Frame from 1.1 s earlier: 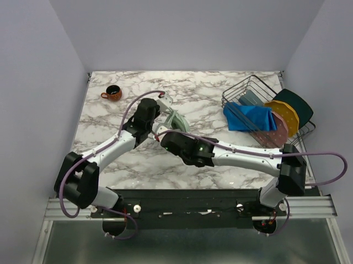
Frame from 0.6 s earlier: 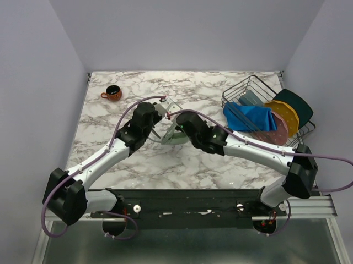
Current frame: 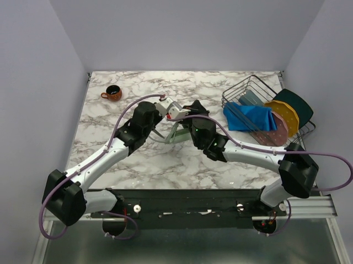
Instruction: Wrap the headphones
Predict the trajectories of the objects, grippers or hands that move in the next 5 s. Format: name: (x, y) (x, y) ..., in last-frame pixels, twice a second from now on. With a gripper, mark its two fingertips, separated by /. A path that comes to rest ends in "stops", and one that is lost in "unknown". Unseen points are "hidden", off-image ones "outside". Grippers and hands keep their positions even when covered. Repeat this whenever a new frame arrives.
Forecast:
mint green headphones with cable: (172, 132) (171, 134) (171, 138) (173, 144) (174, 147) (174, 147) (155, 130) (127, 131) (116, 131) (113, 130) (112, 131)
robot's left gripper: (152, 112)/(152, 112) (156, 115)/(156, 115) (151, 123)/(151, 123) (155, 130)/(155, 130) (159, 133)/(159, 133) (161, 130)/(161, 130) (135, 118)/(135, 118) (102, 126)/(102, 126) (93, 132)/(93, 132) (85, 130)/(96, 130) (75, 123)/(93, 125)
robot's right gripper: (197, 100)/(197, 99) (193, 106)/(194, 105) (186, 126)/(189, 121) (188, 136)/(195, 127) (190, 138)/(197, 127) (193, 130)/(201, 118) (193, 133)/(203, 122) (196, 137)/(205, 127) (196, 138)/(205, 128) stops

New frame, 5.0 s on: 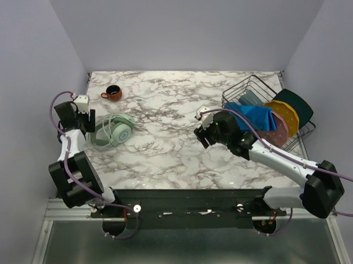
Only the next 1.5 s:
robot's left gripper: (76, 123)/(92, 124) (104, 126)/(121, 136) (108, 145)/(125, 153) (106, 145)/(123, 153)
robot's right gripper: (197, 138)/(207, 128) (212, 139)/(225, 131) (225, 140)/(244, 136) (225, 140)/(244, 136)

